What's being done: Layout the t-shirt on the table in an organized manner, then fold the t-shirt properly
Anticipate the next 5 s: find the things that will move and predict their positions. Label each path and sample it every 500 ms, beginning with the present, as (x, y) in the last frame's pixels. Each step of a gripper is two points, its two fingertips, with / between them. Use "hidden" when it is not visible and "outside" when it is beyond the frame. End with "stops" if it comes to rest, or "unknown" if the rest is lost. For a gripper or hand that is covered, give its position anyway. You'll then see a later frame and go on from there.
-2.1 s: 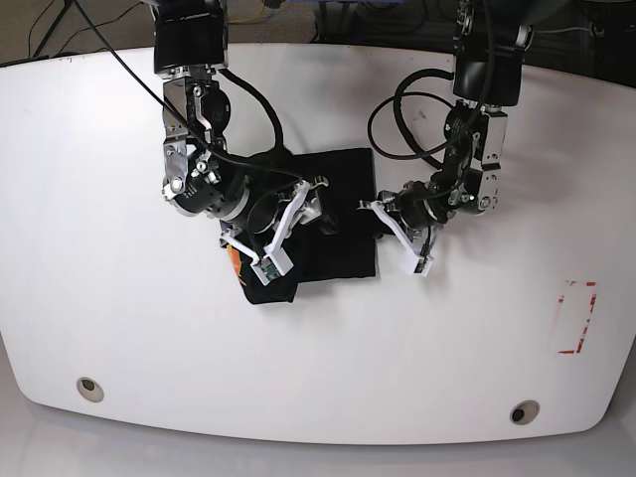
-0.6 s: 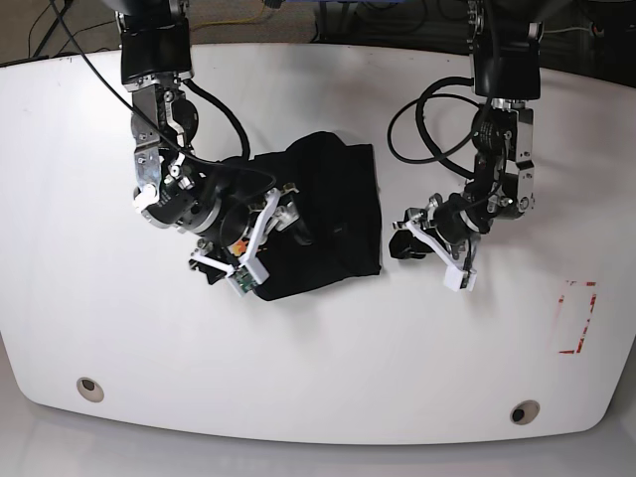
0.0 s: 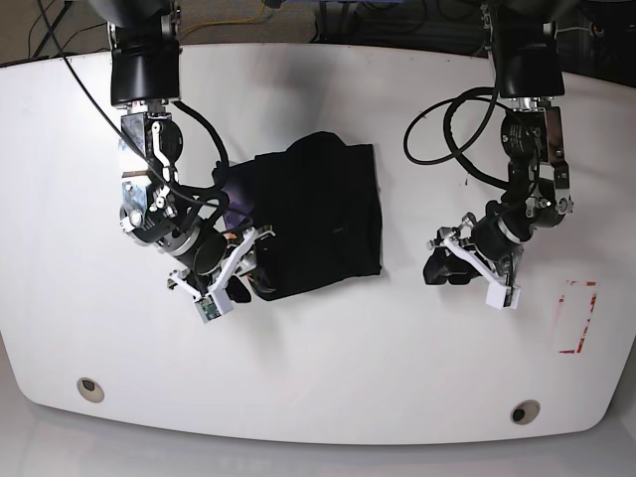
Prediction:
black printed t-shirt: (301, 217) (301, 217) (300, 218) (298, 219) (298, 220) (296, 224) (297, 228) (307, 234) (314, 237) (319, 238) (322, 241)
robot's left gripper: (456, 287)/(436, 287) (485, 286)/(465, 285) (480, 280)/(459, 278) (386, 265)/(366, 260) (314, 225)/(294, 217) (331, 215)/(312, 208) (348, 239)/(330, 231) (360, 266)/(343, 256) (335, 270)/(317, 257) (318, 213)/(300, 200) (343, 210)/(326, 201)
robot's right gripper: (272, 291)/(253, 300) (265, 286)/(259, 288) (263, 286)/(257, 287) (226, 317)/(219, 319) (235, 283)/(228, 285) (251, 264)/(245, 265) (234, 228)/(229, 229) (252, 190)/(246, 193) (235, 271)/(229, 274) (254, 289)/(248, 291) (254, 257)/(249, 258)

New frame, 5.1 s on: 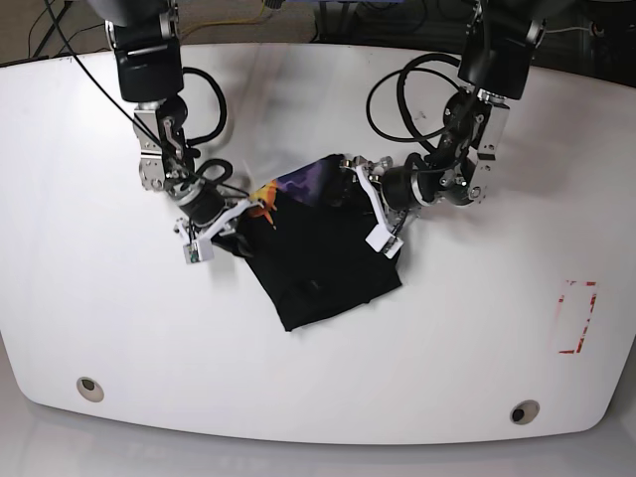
black printed t-shirt: (322, 241) (323, 236) (327, 231) (327, 231) (327, 232) (332, 236) (352, 236) (455, 225) (526, 204) (587, 183) (616, 163)
robot's left gripper: (348, 214)/(332, 205) (375, 227)/(358, 217) (377, 241)/(363, 230) (343, 290)/(333, 285) (283, 273)/(283, 273) (290, 246)/(290, 245) (328, 233)/(327, 233) (431, 222)/(430, 222) (511, 193)/(511, 192) (571, 177)/(571, 177) (605, 145)/(605, 145)
robot's right gripper: (255, 251)/(249, 252) (272, 214)/(266, 216) (261, 218)/(255, 220) (207, 257)/(199, 259) (176, 264)/(169, 266) (177, 264)/(170, 266) (178, 266)/(170, 267) (178, 265)/(171, 267) (179, 264)/(171, 266) stops

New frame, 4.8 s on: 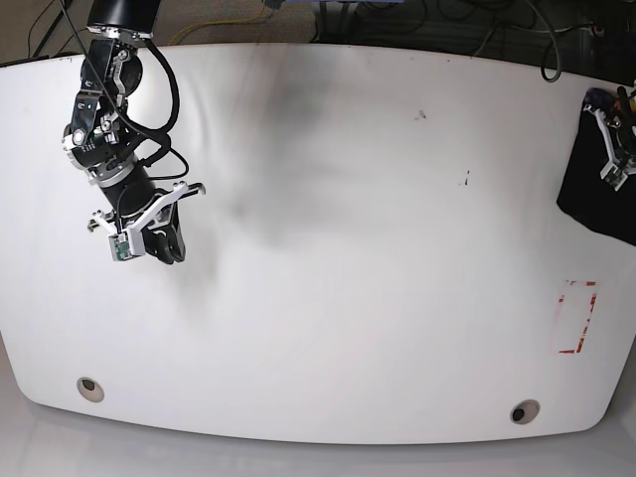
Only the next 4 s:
black printed t-shirt: (613, 169) (621, 155) (610, 166) stops
robot's left gripper: (597, 154)/(597, 154) (604, 147)/(604, 147) (582, 226)/(582, 226) (494, 276)/(494, 276) (456, 212)/(456, 212) (442, 87)/(441, 87) outside outside outside
robot's right gripper: (180, 261)/(172, 263) (181, 256)/(173, 258) (181, 259)/(174, 261) (187, 255)/(179, 258) (184, 188)/(176, 190) (196, 88)/(188, 90) (223, 3)/(216, 5) outside outside

